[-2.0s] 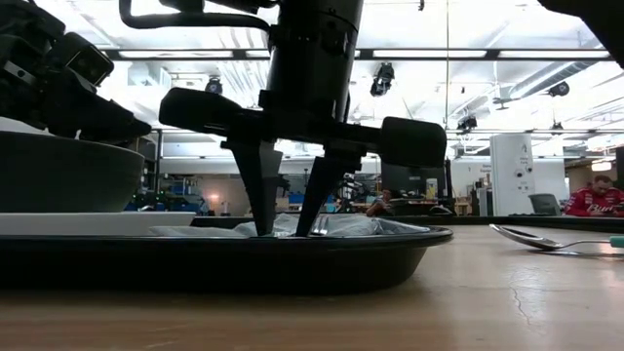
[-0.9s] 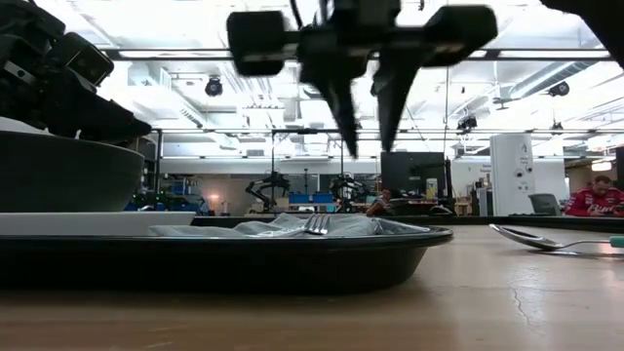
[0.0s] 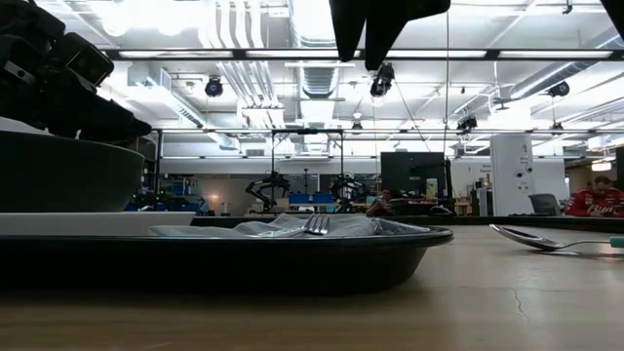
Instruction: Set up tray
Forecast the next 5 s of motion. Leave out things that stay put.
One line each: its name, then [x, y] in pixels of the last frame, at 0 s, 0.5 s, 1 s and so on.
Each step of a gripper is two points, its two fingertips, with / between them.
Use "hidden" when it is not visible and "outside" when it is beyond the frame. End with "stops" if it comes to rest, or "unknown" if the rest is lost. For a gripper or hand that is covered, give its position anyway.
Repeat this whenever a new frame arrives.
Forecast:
spoon with teal handle: [597, 241] [597, 241] [597, 241] [597, 241] [597, 241] [597, 241] [580, 215] [546, 159] [458, 173] [304, 186] [234, 188]
robot's right gripper: [351, 61]/[372, 70] [400, 69]/[413, 75] [568, 115]/[581, 119] outside outside outside outside [534, 169]/[539, 170] [423, 188]/[430, 190] [311, 193]/[318, 195] [247, 187]/[253, 190]

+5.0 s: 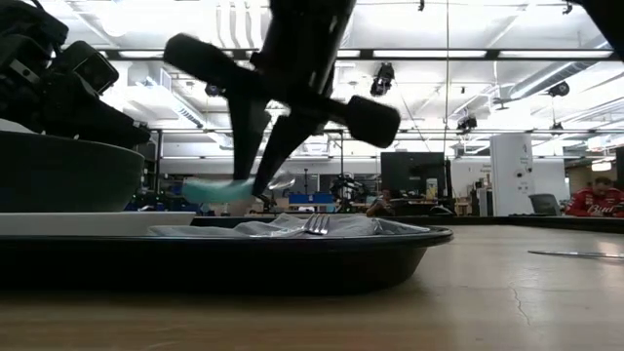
spoon with teal handle: [234, 188] [244, 206] [243, 211] [239, 224] [238, 231] stops
robot's right gripper: [247, 187]/[253, 190] [258, 203]/[263, 205] [257, 209]/[262, 211] [246, 250]/[252, 252] [245, 238]/[251, 240] [244, 237]/[254, 241] [237, 234]/[260, 242] [238, 220]/[256, 227] [257, 178]/[281, 183] [388, 127]/[425, 125] [536, 69]/[567, 69]

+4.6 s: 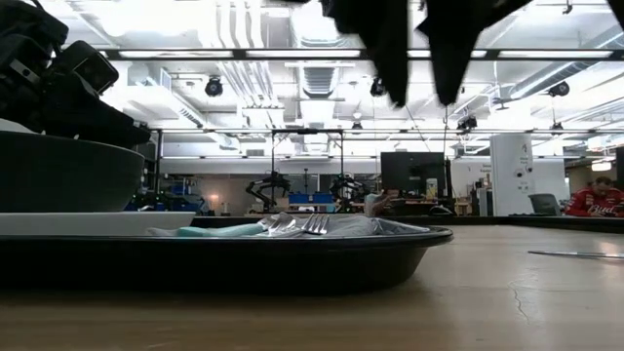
metal table knife: [603, 255] [603, 255] [603, 255] [603, 255] [603, 255] [607, 256] [610, 254] [604, 231] [569, 192] [450, 178] [337, 183]
robot's right gripper: [404, 109]/[443, 109] [592, 68]/[622, 66] outside outside outside outside outside outside [620, 203]/[621, 203] [453, 195]/[454, 196] [338, 184]/[339, 185]

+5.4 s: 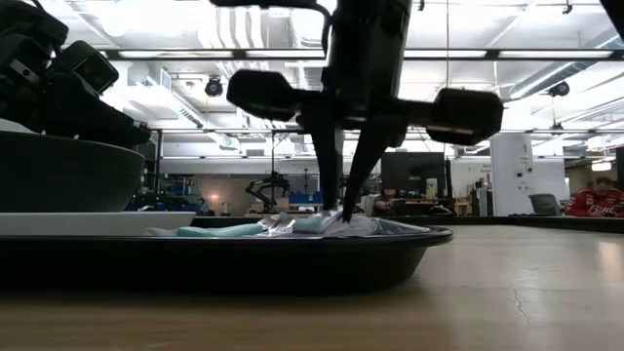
metal table knife: [323, 223] [337, 235] stops
robot's right gripper: [338, 218]/[339, 219] [340, 259]/[341, 259] [325, 253]/[348, 257] [341, 210]/[360, 211] [271, 144]/[289, 149] [190, 83]/[206, 91] [152, 79]/[158, 84] [316, 108]/[318, 114] [361, 87]/[362, 92] [371, 81]/[372, 86] [440, 63]/[439, 67]

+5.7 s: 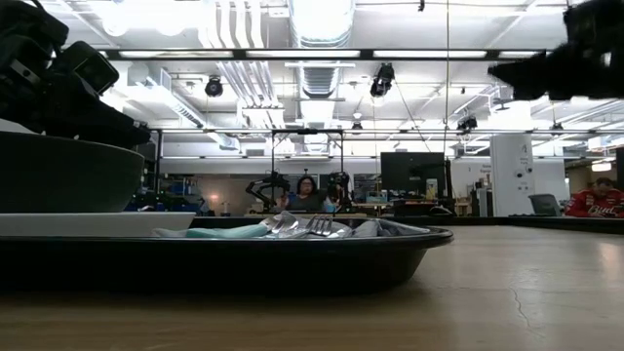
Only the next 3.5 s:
robot's right gripper: [491, 65]/[485, 68] [483, 109]/[479, 108] stops

